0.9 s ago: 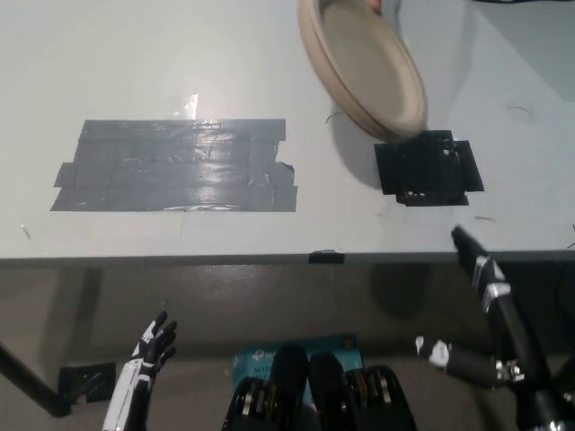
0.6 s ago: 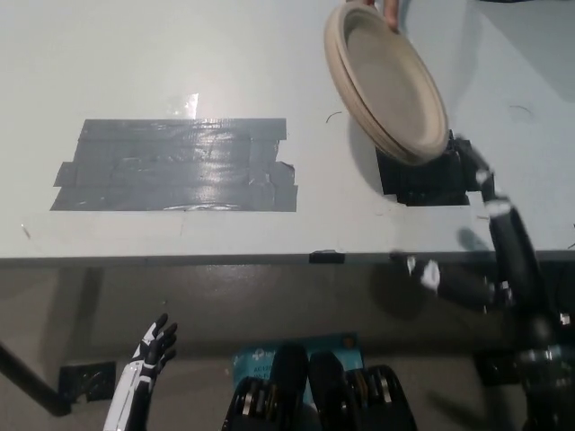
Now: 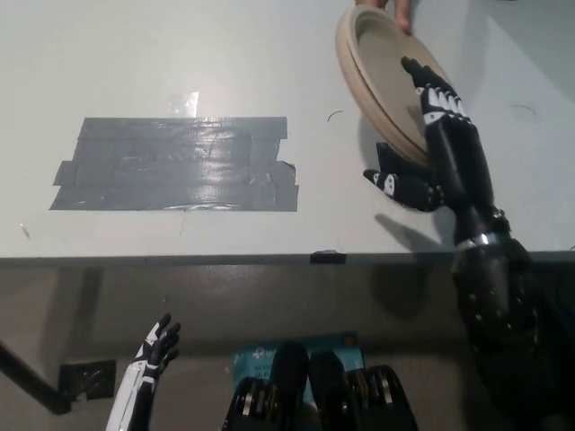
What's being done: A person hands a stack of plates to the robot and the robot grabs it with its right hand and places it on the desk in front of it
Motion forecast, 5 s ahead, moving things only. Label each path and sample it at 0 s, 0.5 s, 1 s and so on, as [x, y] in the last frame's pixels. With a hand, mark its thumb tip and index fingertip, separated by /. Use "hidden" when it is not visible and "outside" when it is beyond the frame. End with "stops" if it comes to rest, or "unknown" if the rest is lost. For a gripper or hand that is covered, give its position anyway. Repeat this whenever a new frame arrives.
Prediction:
stack of beige paper plates: [397, 86] [400, 92] [408, 91] [424, 72] [467, 40] [433, 116] [416, 135] [410, 143] [408, 148] stops
left robot hand: [177, 337]/[168, 314] [180, 337]/[171, 314] [181, 335]/[173, 313] [181, 331]/[173, 309] [181, 326]/[173, 304] [182, 322]/[174, 300] [184, 326]/[176, 303] [184, 330]/[177, 307] [185, 335]/[178, 311] [186, 333]/[179, 309] [187, 330]/[180, 307]
right robot hand: [365, 173]/[403, 59] [372, 150]/[397, 59] [385, 130]/[405, 84] [406, 87]/[427, 60] [437, 48]/[464, 25] [418, 147]/[420, 126] [393, 170]/[376, 108] [389, 159]/[379, 69] [389, 171]/[394, 64] [417, 221]/[433, 106] [425, 344]/[441, 214]
human hand: [407, 33]/[365, 36] [406, 42]/[362, 44] [410, 45]/[365, 51] [395, 56]/[367, 82] outside outside outside outside outside outside outside

